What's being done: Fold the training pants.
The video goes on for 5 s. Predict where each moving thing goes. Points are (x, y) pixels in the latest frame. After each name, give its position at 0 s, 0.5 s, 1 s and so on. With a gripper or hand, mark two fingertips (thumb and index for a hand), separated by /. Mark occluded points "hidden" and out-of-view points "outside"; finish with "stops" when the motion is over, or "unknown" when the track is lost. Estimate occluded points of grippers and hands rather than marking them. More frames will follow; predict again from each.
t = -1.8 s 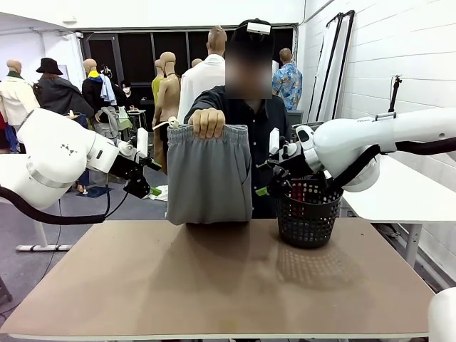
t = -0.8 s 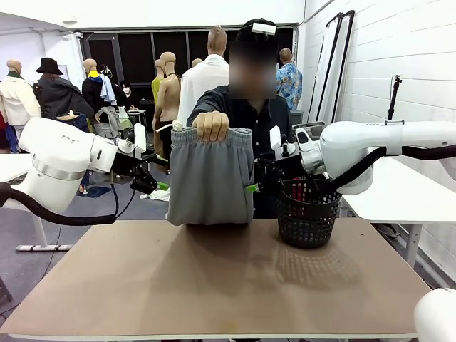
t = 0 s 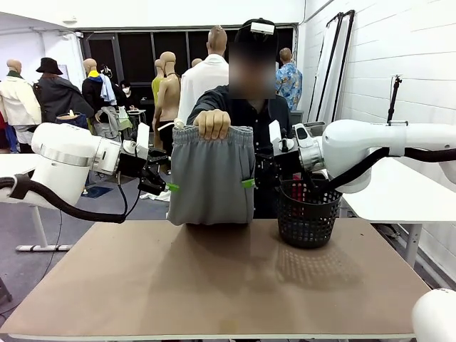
hand on the left: (227, 130)/(222, 138) (237, 129)/(224, 138) (248, 125)/(225, 138) (247, 123)/(224, 137) (245, 119)/(224, 136) (244, 117)/(224, 135) (243, 117)/(223, 134) (242, 119)/(222, 137) (242, 121)/(221, 138) (242, 120)/(223, 136) (232, 105)/(216, 116)
robot's left gripper: (178, 188)/(180, 166) (181, 181)/(182, 158) (186, 176)/(186, 154) (189, 173)/(189, 152) (190, 169)/(190, 148) (194, 164)/(194, 144) (200, 161)/(200, 152) (199, 156)/(199, 155) stops
robot's right gripper: (243, 163)/(242, 183) (240, 162)/(240, 182) (240, 161)/(239, 180) (238, 156)/(238, 176) (237, 151)/(237, 170) (237, 151)/(235, 167) (233, 154)/(233, 160) (232, 158)/(232, 159) stops

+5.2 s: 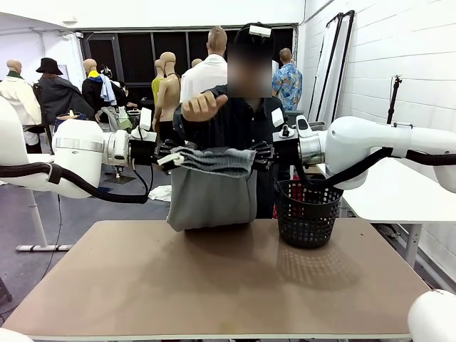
hand on the left: (227, 98)/(213, 107) (192, 100)/(183, 103) outside outside outside outside outside outside outside outside outside

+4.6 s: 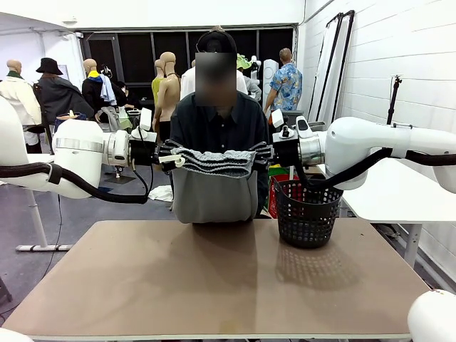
hand on the right: outside outside outside (236, 145)/(240, 151) outside outside outside outside (248, 143)/(244, 145) (249, 144)/(245, 147) (252, 145)/(248, 150)

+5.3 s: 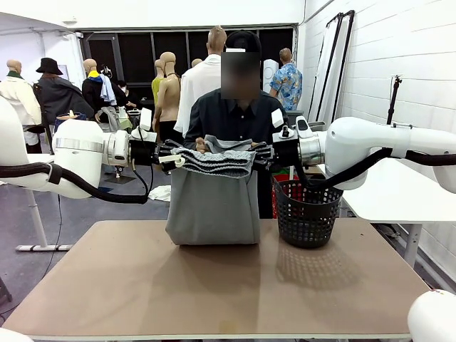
gray training pants: (214, 194) (214, 194) (214, 194) (214, 193) (214, 194) (214, 194) (215, 191) (215, 187) (214, 184) (213, 196) (212, 200)
hand on the left: (204, 142)/(209, 150) (210, 138)/(214, 141) (204, 135)/(207, 138) (201, 137)/(201, 148) (207, 138)/(209, 144) (208, 138)/(214, 142) (205, 127)/(210, 132) (200, 115)/(204, 120) (194, 110)/(199, 116) (185, 125)/(187, 136) (185, 138)/(182, 146)
hand on the right: (252, 144)/(249, 149) (249, 144)/(245, 145) (251, 142)/(247, 143) (248, 141)/(241, 146) (248, 145)/(240, 149) (248, 144)/(243, 148) (245, 131)/(240, 136) (241, 117)/(237, 124) (241, 111)/(237, 120) (241, 131)/(239, 140) (230, 145)/(240, 178)

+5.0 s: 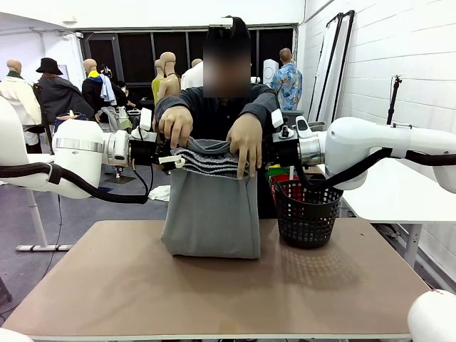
hand on the left: (185, 138)/(182, 146) (191, 134)/(195, 138) (201, 133)/(205, 139) (212, 132)/(215, 140) (214, 121)/(210, 139) (218, 126)/(221, 134) (219, 128)/(221, 136) (218, 128)/(217, 139) stops
hand on the right: (230, 145)/(240, 178) (232, 131)/(238, 145) (230, 128)/(238, 140) (227, 125)/(239, 136) (224, 128)/(222, 136) (226, 128)/(221, 140) (226, 128)/(222, 141) (231, 133)/(229, 145) (258, 153)/(258, 162) (284, 172)/(288, 180) outside

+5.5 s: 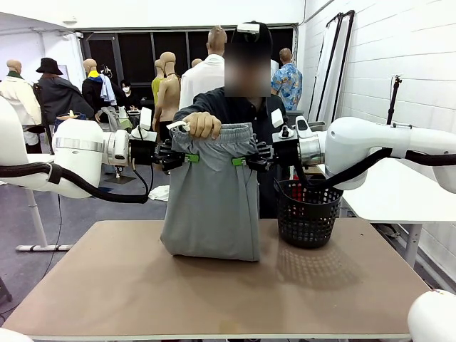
robot's left gripper: (199, 158)/(199, 157) (198, 158)/(199, 157) (196, 167)/(196, 159) (189, 171)/(189, 158) (183, 170)/(182, 156) (177, 167)/(177, 153) (173, 165)/(172, 151) (171, 164)/(169, 150) (172, 163)/(171, 150) (179, 161)/(178, 148) (182, 160)/(181, 146)
robot's right gripper: (233, 160)/(233, 161) (234, 159)/(234, 160) (237, 156)/(236, 164) (242, 155)/(240, 167) (248, 155)/(245, 167) (254, 154)/(251, 166) (262, 154)/(257, 166) (263, 152)/(258, 164) (260, 150)/(255, 161) (257, 150)/(252, 160) (253, 152)/(248, 162)

